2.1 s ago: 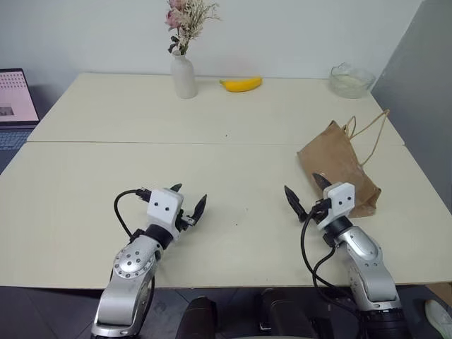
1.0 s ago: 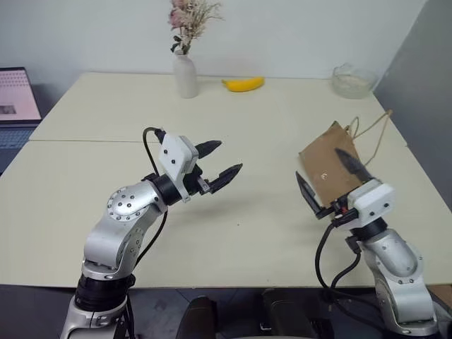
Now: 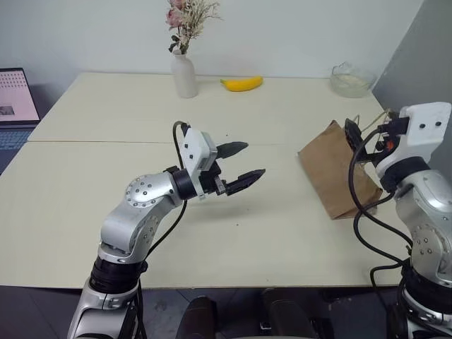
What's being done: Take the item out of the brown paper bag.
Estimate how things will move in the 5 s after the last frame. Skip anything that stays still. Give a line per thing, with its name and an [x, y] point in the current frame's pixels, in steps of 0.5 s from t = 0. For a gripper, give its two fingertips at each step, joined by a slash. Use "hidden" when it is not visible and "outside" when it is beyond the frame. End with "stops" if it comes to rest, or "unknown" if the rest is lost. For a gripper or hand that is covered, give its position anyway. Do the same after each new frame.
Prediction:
brown paper bag: [339, 170] [339, 170] [341, 169] [326, 150] [264, 126] [212, 146] [218, 144] [221, 150] stops
left gripper: [249, 144]/[266, 169] [249, 144]/[266, 169] [249, 143]/[266, 168] [221, 149]/[242, 170] [193, 177]/[218, 192] [176, 183]/[205, 194] [179, 181]/[208, 192] [182, 178]/[211, 190] [186, 176]/[214, 189] [187, 176]/[215, 191] [184, 181]/[209, 198]
right gripper: [347, 119]/[390, 112] [352, 121]/[385, 113] [357, 126]/[367, 121] [329, 106]/[334, 98] [257, 64]/[259, 61] [200, 91]/[202, 88] [192, 103]/[193, 100] [196, 111]/[197, 102] [204, 118]/[204, 95] [213, 133]/[217, 101] [218, 164]/[226, 138]

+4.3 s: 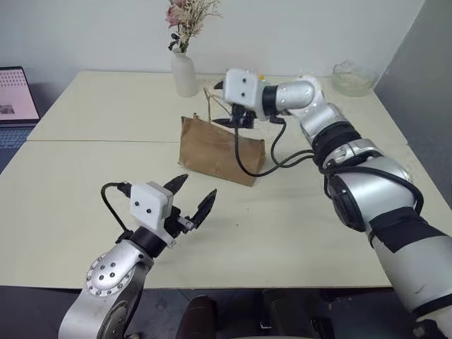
brown paper bag: [221, 151] [221, 151] [221, 151] [221, 151] [221, 149] [219, 148] [219, 152] [220, 161] [224, 185] [229, 188] [229, 188]
left gripper: [189, 174]/[217, 189] [185, 179]/[211, 196] [182, 184]/[206, 203] [178, 180]/[200, 199] [173, 145]/[187, 158] [174, 114]/[177, 116] [193, 123]/[196, 125] [206, 138]/[208, 142] [211, 161]/[211, 171] [213, 206]/[206, 235] [224, 217]/[212, 248]
right gripper: [211, 121]/[213, 87] [216, 151]/[223, 123] [221, 182]/[232, 160] [227, 196]/[241, 178] [242, 187]/[257, 165] [255, 184]/[269, 158] [265, 190]/[281, 165] [273, 200]/[289, 174] [280, 209]/[292, 181] [278, 226]/[285, 196] [276, 235]/[283, 204]

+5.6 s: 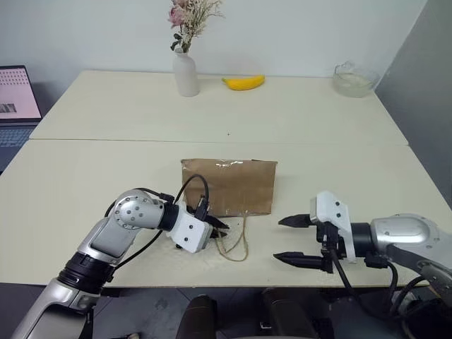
brown paper bag: [228, 188] [226, 189] [226, 187] [226, 185] [229, 176] [232, 171] [237, 177] [238, 180] [238, 178] [236, 183] [235, 181]
yellow mango: hidden hidden hidden hidden hidden [227, 177] [229, 181] [230, 184] [230, 184] [231, 187] [231, 188]
left gripper: [230, 227]/[227, 234] [227, 215]/[225, 219] [230, 212]/[228, 216] [232, 206]/[230, 210] [229, 150]/[228, 153] [220, 104]/[219, 108] [239, 129]/[239, 132] [244, 140]/[244, 144] [239, 140]/[240, 144] [234, 119]/[234, 122] [231, 121]/[231, 123]
right gripper: [273, 255]/[278, 222] [254, 278]/[254, 243] [231, 270]/[232, 244] [222, 262]/[225, 256] [223, 255]/[225, 250] [226, 252]/[228, 245] [238, 247]/[242, 225] [248, 242]/[253, 213] [226, 195]/[237, 176] [230, 203]/[239, 183] [232, 200]/[240, 182]

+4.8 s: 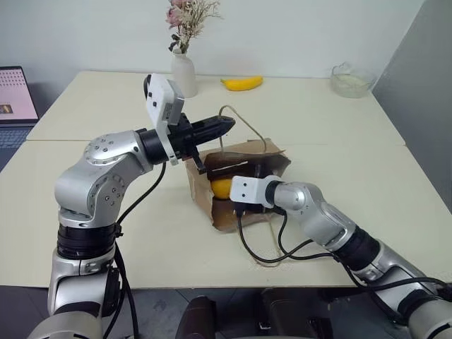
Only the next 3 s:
brown paper bag: [236, 183] [234, 177] [230, 169] [227, 166] [224, 164] [222, 160] [222, 159]
yellow mango: [232, 188] [230, 188] [286, 156] [319, 162] [325, 176] stops
left gripper: [235, 120]/[235, 123] [226, 121]/[226, 124] [218, 124]/[218, 127] [215, 125]/[215, 128] [205, 125]/[211, 134] [169, 114]/[188, 131] [144, 124]/[172, 141]
right gripper: [230, 199]/[238, 182] [235, 201]/[243, 182] [284, 171]/[298, 152] [317, 180]/[333, 158] [295, 187]/[311, 158] [271, 180]/[288, 148] [269, 180]/[287, 150]

